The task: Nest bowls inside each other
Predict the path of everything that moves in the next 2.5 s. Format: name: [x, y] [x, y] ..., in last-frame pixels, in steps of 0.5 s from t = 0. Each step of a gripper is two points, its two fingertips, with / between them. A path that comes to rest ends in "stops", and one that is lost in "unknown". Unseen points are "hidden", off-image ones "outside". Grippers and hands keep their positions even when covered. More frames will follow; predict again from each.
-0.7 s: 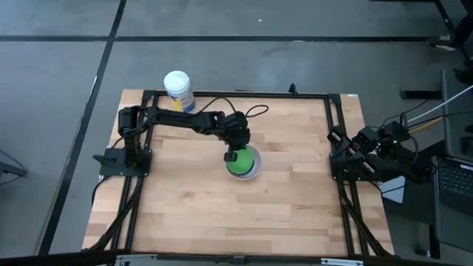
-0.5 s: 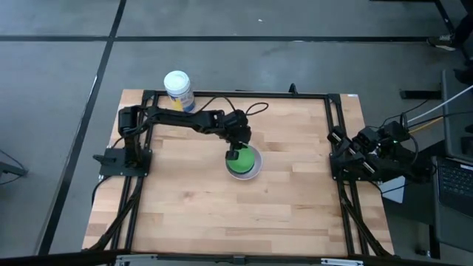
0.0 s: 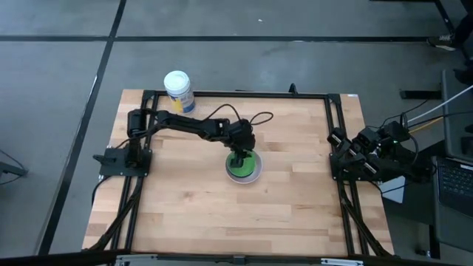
robot's left gripper: [252, 151]/[251, 156] [256, 122]/[256, 127] [211, 109]/[211, 113] [201, 130]/[201, 134] [200, 139]/[200, 143] [185, 127]/[185, 130]
robot's right gripper: [340, 165]/[335, 161] [343, 170]/[337, 166] [326, 162]/[323, 158] [316, 154]/[314, 151] [307, 163]/[306, 161] [304, 163]/[303, 161]

